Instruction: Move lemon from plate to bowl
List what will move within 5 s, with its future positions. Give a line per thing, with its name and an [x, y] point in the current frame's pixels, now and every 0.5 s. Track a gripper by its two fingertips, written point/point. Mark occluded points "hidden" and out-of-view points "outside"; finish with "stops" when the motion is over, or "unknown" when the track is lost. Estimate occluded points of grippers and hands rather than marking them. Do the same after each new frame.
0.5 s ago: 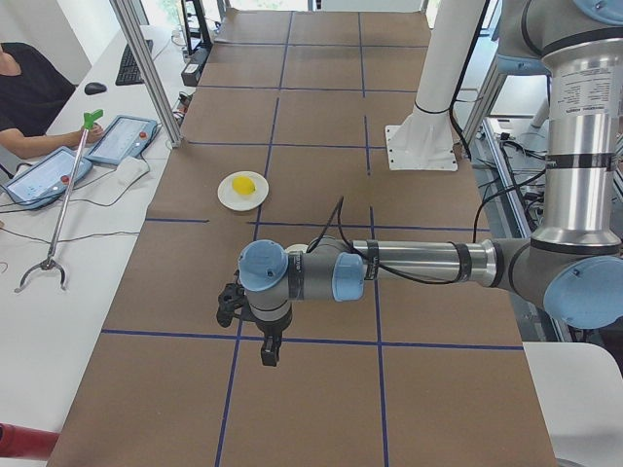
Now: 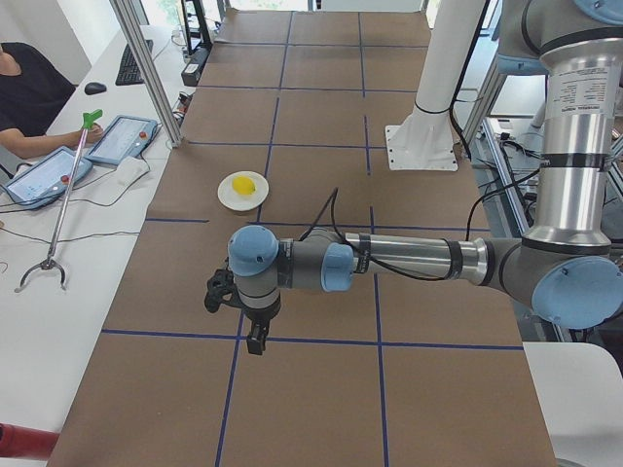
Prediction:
yellow lemon: [243, 185] hidden hidden [243, 185] [243, 185] [243, 185] [243, 185] [243, 185] [243, 184] [253, 198] [272, 224]
black robot gripper: [254, 354]/[257, 348] [242, 303]/[245, 298] [232, 252]/[235, 248] [249, 203]/[254, 200] [242, 194]/[245, 190] [235, 186]/[238, 180] [238, 192]/[241, 184] [241, 196]/[243, 188] [241, 196]/[244, 187] [252, 210]/[255, 201] [273, 237]/[275, 228]

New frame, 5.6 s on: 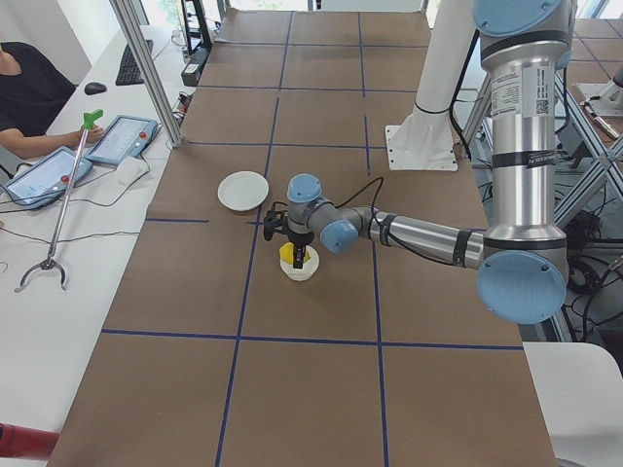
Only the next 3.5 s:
yellow lemon: [294, 254] [298, 257] [302, 261] [303, 265] hidden hidden hidden hidden
black robot gripper: [297, 269]/[299, 259] [290, 267]/[293, 259] [281, 270]/[285, 262] [256, 302]/[260, 296] [257, 327]/[260, 321] [269, 348]/[271, 342] [272, 356]/[274, 350] [274, 359]/[275, 352]

